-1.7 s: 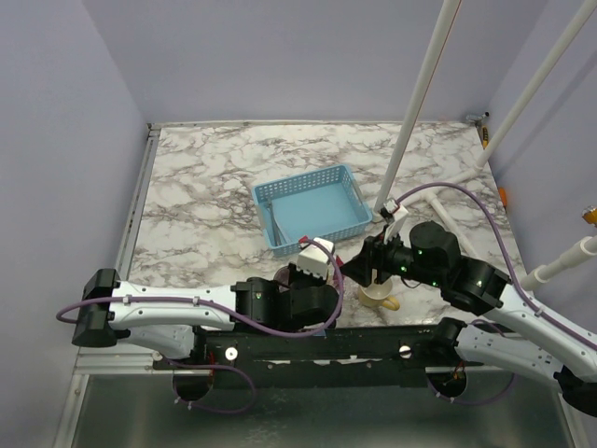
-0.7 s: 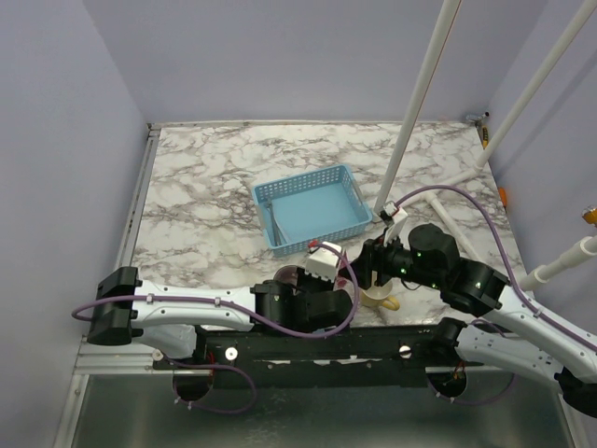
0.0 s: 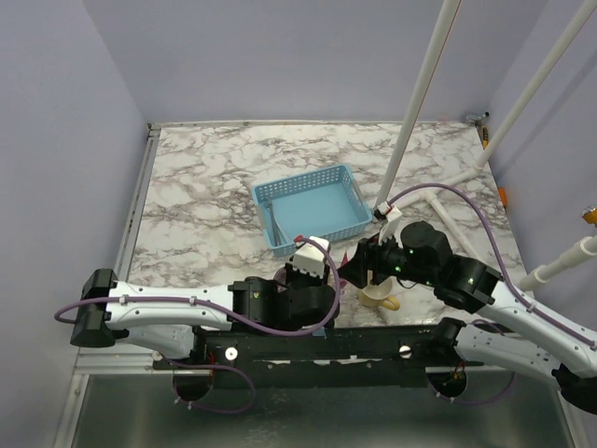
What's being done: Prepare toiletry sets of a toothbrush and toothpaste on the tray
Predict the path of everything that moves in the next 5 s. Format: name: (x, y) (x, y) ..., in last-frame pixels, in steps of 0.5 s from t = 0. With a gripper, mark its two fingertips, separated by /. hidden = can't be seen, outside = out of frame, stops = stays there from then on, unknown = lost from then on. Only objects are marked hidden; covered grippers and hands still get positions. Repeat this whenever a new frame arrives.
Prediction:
gray toothbrush: (273, 223) (273, 223) (273, 223) (273, 223) (273, 223) (275, 223) (283, 219) (292, 216) (299, 214) (311, 212) (323, 209)
light blue toothbrush: (278, 225) hidden (278, 225) (278, 225) (278, 225) (278, 225) (282, 222) (289, 218) stops
robot's left gripper: (312, 277)/(324, 281) (297, 267)/(316, 274) (265, 241)/(285, 246) (232, 233)/(252, 233) (227, 239)/(247, 239) (231, 238)/(250, 238) stops
robot's right gripper: (337, 270)/(351, 261) (315, 240)/(332, 233) (286, 227)/(304, 220) (272, 226)/(288, 221) (273, 229)/(286, 225) (275, 229)/(284, 226) (285, 225)/(286, 224) (294, 220)/(296, 219) (299, 214)/(300, 213) (299, 218)/(303, 217) (301, 217)/(307, 215)

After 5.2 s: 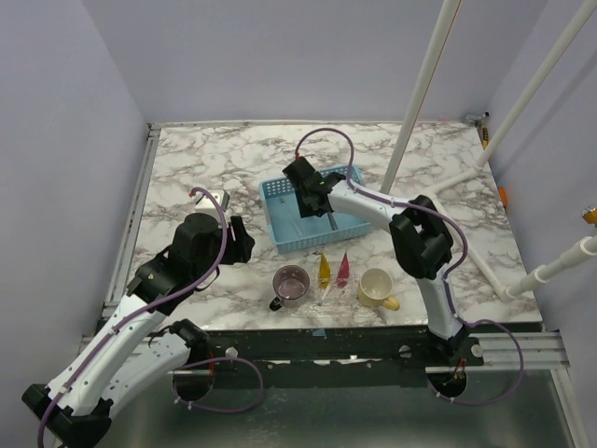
gray toothbrush: (327, 208) (328, 208) (328, 208) (328, 208) (328, 209) (324, 189) (311, 191) (289, 211) (278, 225) (275, 232) (275, 233)
robot's left gripper: (233, 239)/(253, 240) (234, 239)/(253, 240) (234, 239)/(253, 240) (234, 239)/(253, 240) (233, 239)/(253, 240) (242, 240)/(260, 242) (262, 243)/(278, 246) (285, 255)/(294, 261) (292, 264)/(293, 271) (290, 270)/(288, 274) (289, 273)/(289, 274)
robot's right gripper: (308, 212)/(316, 210) (321, 204)/(332, 202) (325, 211)/(336, 210) (328, 212)/(329, 212) (330, 211)/(330, 211) (325, 187)/(325, 187) (311, 190)/(311, 190) (289, 209)/(289, 209) (277, 225)/(277, 225) (273, 231)/(273, 231) (273, 232)/(273, 231)

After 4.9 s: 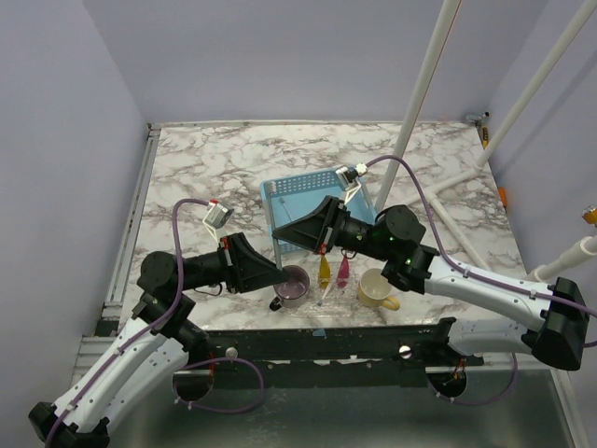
gray toothbrush: (275, 232) (274, 238) (274, 258) (270, 282) (266, 297) (264, 301) (265, 305) (281, 304) (306, 298) (324, 289) hidden
robot's left gripper: (289, 272)/(289, 273) (287, 279)/(287, 280) (282, 298)/(282, 299) (269, 323)/(269, 325) (262, 336)/(262, 338) (260, 340)/(260, 342) (260, 341)/(259, 344) (263, 323)/(264, 341) (264, 295)/(272, 314) (261, 286)/(273, 303) (261, 284)/(274, 302)
robot's right gripper: (273, 231)/(273, 231) (274, 236)/(278, 232) (281, 237)/(290, 226) (280, 252)/(290, 238) (274, 268)/(279, 256) (270, 272)/(272, 266) (270, 270)/(270, 270) (284, 268)/(285, 268) (316, 268)/(316, 268) (332, 266)/(332, 266) (350, 262)/(351, 262)

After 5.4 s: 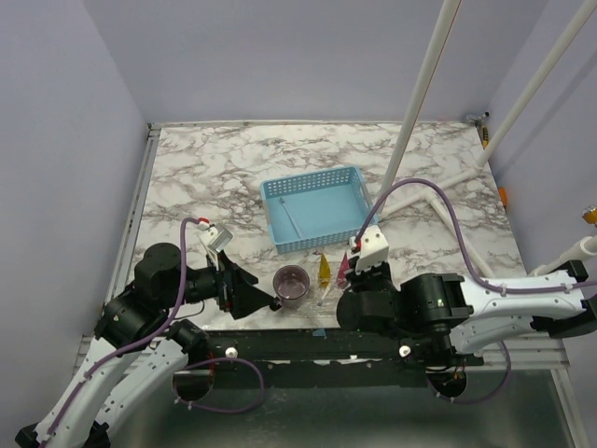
gray toothbrush: hidden hidden (353, 282) (350, 282) (351, 286) (350, 292) stops
robot's left gripper: (260, 280)/(274, 298) (261, 280)/(275, 297) (263, 278)/(277, 295) (263, 277)/(278, 294) (263, 277)/(278, 293) (264, 277)/(278, 293) (264, 277)/(278, 293) (258, 266)/(276, 281) (251, 244)/(276, 256) (232, 212)/(262, 218) (207, 198)/(239, 198)
robot's right gripper: (352, 267)/(352, 267) (355, 271)/(355, 271) (363, 272)/(363, 272) (358, 272)/(358, 272) (359, 274)/(359, 274) (355, 275)/(364, 274) (353, 271)/(368, 270) (352, 260)/(376, 256) (352, 228)/(380, 223) (382, 179)/(410, 181) (407, 169)/(436, 175)

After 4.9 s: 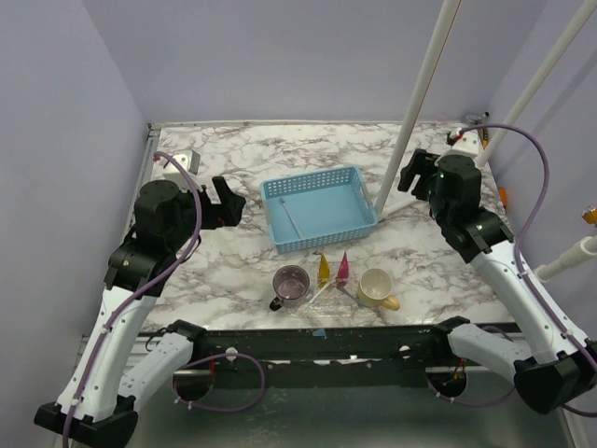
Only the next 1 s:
robot's left gripper: (211, 198)/(243, 198) (199, 206)/(232, 207) (196, 208)/(229, 210)
robot's right gripper: (405, 169)/(434, 175) (412, 173)/(444, 182) (415, 173)/(449, 184)

